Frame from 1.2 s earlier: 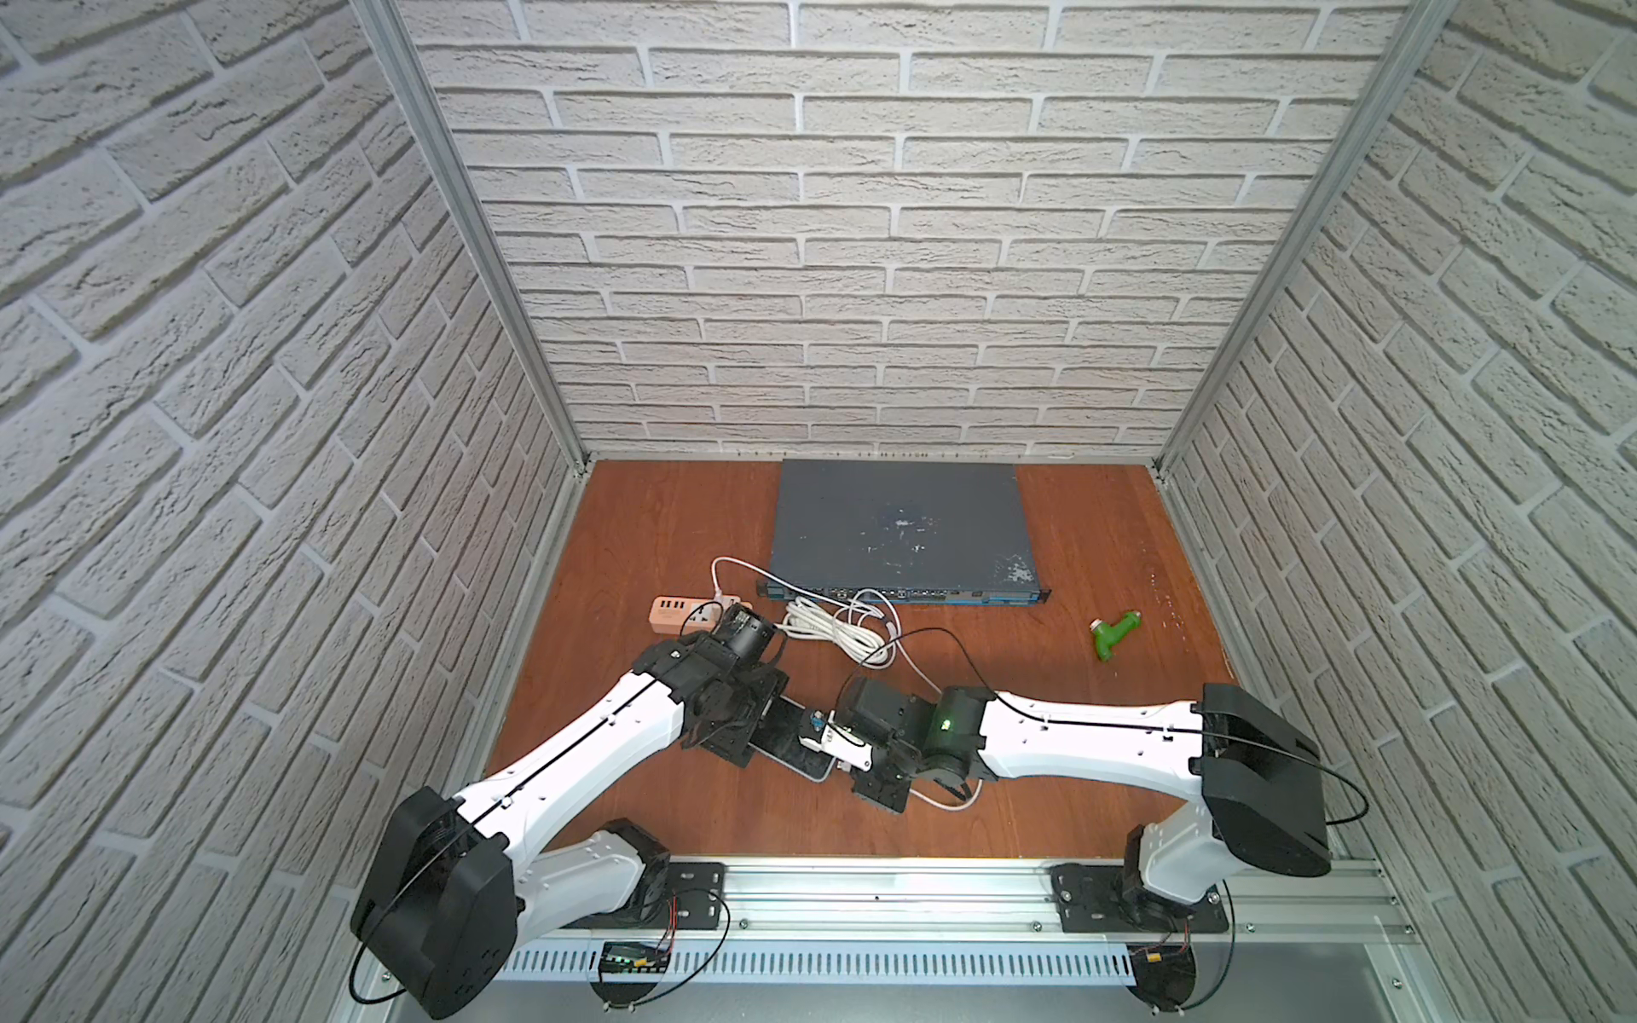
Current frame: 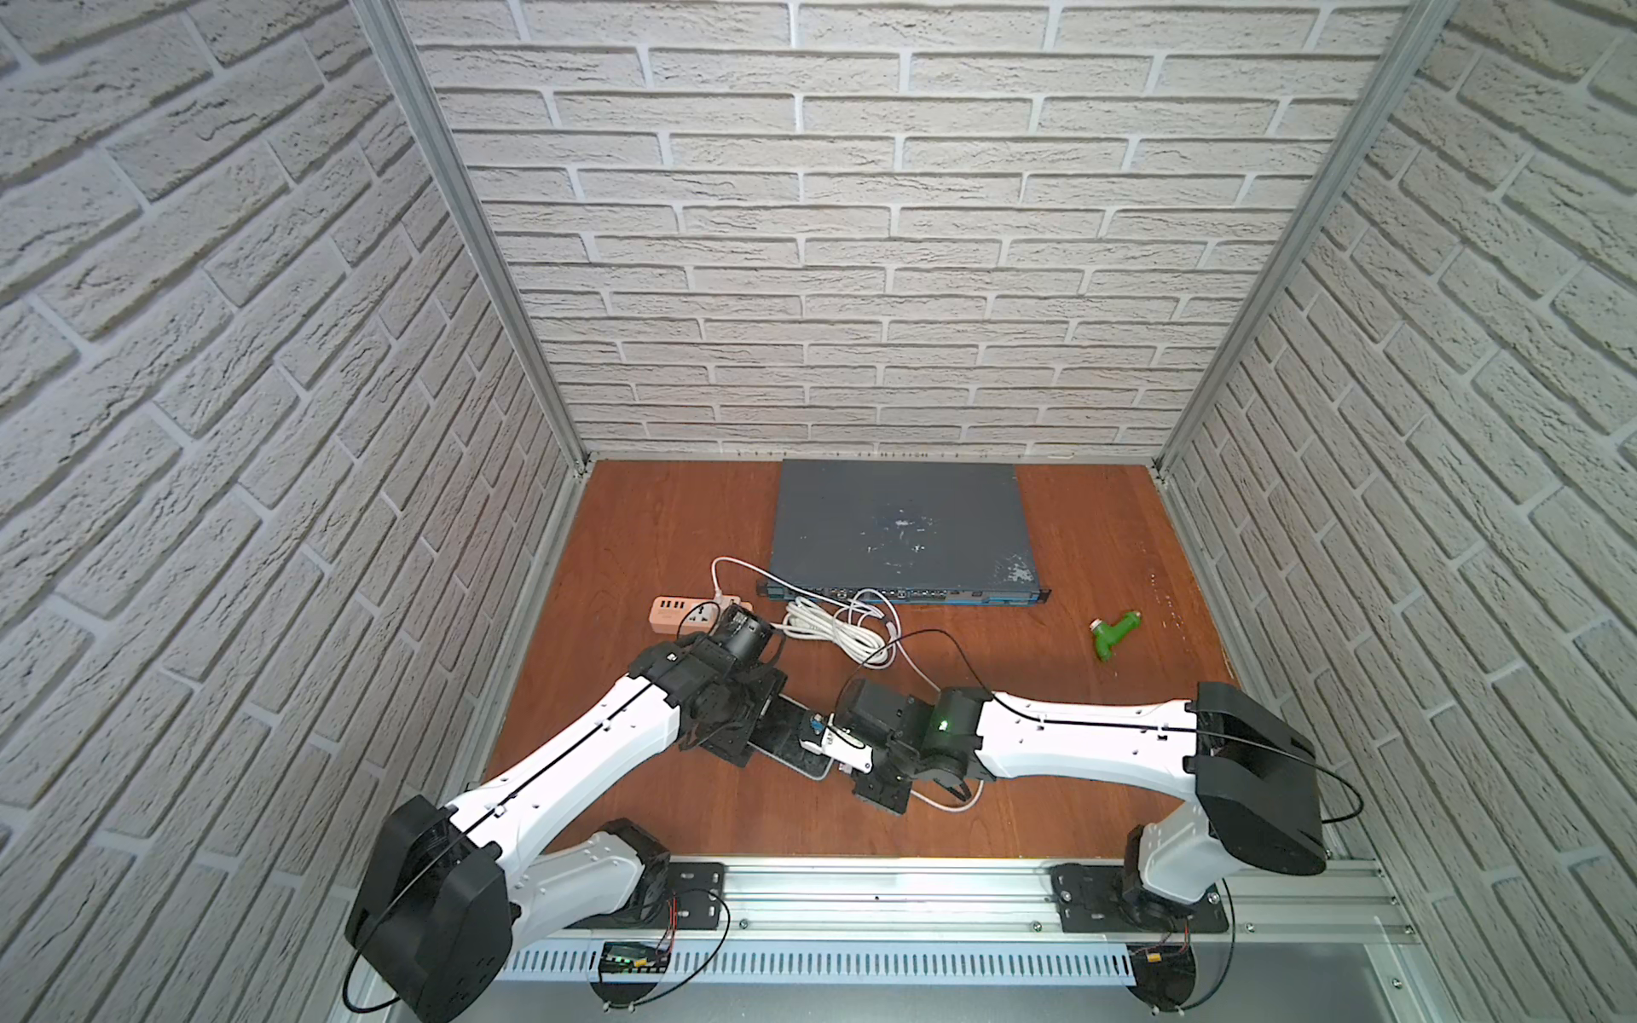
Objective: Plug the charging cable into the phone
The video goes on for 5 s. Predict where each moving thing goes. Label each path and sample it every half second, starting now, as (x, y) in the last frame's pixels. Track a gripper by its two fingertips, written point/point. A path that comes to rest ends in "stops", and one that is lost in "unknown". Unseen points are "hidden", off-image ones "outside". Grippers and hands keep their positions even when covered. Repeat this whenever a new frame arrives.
black smartphone: (788, 737) (788, 737) (788, 739) (788, 739) (788, 739) (788, 739) (788, 738) (791, 733) (796, 723) (804, 719) (824, 704)
left gripper: (747, 752)/(775, 703) (747, 752)/(775, 703) (747, 754)/(775, 706) (747, 754)/(775, 706) (747, 754)/(775, 706) (747, 754)/(775, 706) (747, 754)/(775, 705) (750, 751)/(778, 702) (758, 744)/(781, 693) (765, 739)/(789, 689) (788, 721)/(812, 677)
right gripper: (844, 777)/(852, 767) (842, 775)/(849, 765) (840, 775)/(848, 765) (844, 777)/(852, 767) (840, 776)/(848, 766) (838, 773)/(846, 763) (837, 769)/(845, 759) (840, 763)/(847, 753) (844, 753)/(852, 743) (855, 736)/(864, 722) (937, 657)/(949, 638)

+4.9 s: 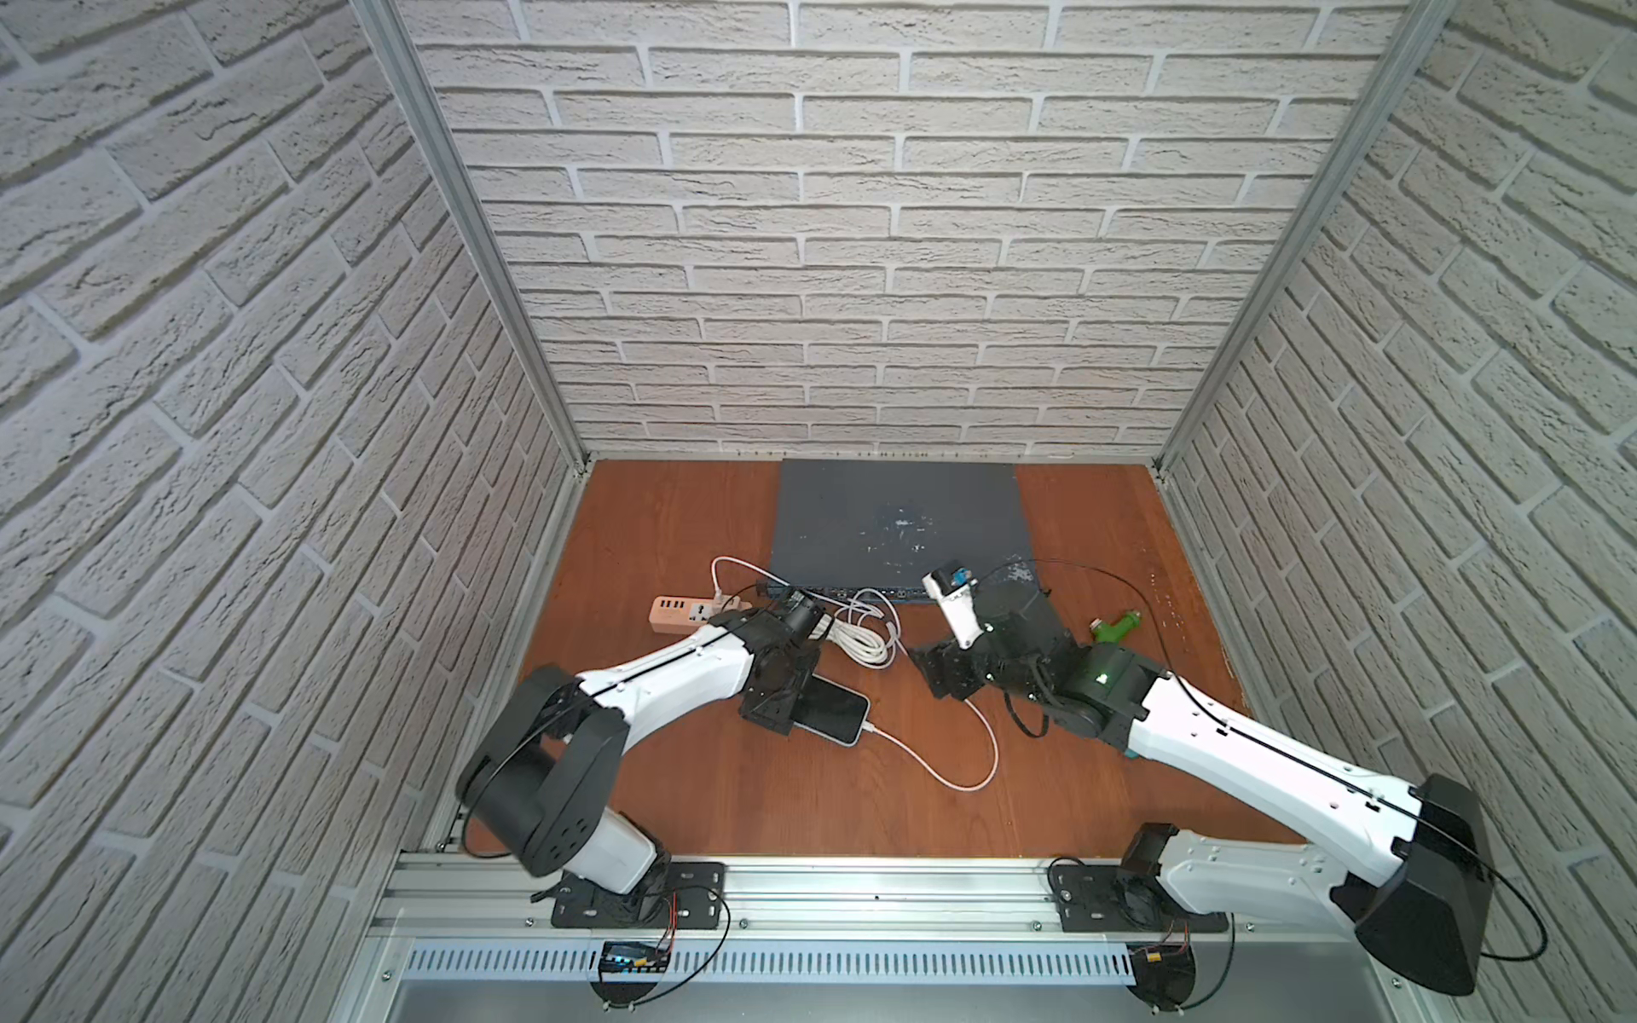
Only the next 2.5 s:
left gripper: (785, 721)/(808, 678) (797, 721)/(825, 675) (778, 632)/(806, 609) (663, 659)/(693, 649) (666, 645)/(691, 629) (684, 639)/(692, 614)
right gripper: (908, 668)/(921, 650) (1057, 612)/(1064, 590) (1064, 632)/(1069, 606) (1043, 638)/(1046, 610) stops

